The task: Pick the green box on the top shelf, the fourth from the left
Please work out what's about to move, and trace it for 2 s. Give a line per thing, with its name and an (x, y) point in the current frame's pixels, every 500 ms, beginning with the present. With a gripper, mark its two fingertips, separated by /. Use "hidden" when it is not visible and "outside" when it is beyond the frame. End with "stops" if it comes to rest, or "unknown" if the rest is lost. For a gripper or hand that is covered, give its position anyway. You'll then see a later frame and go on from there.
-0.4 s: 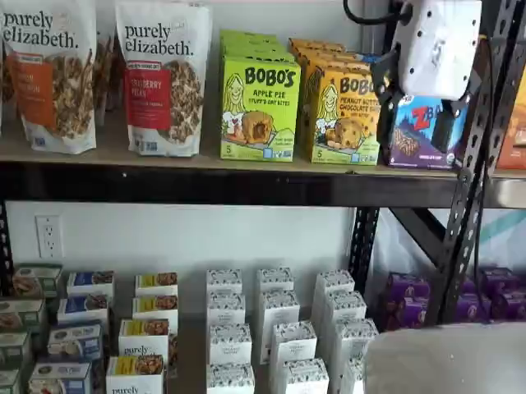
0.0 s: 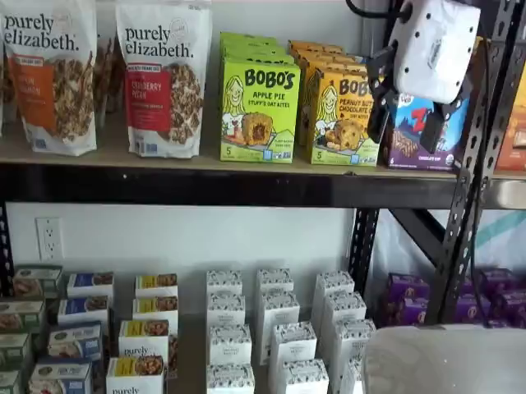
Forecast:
white gripper with black fingers: (375, 140)/(428, 151) (361, 136)/(413, 148) (335, 120)/(388, 131) (318, 104)/(370, 116) (307, 95)/(359, 107)

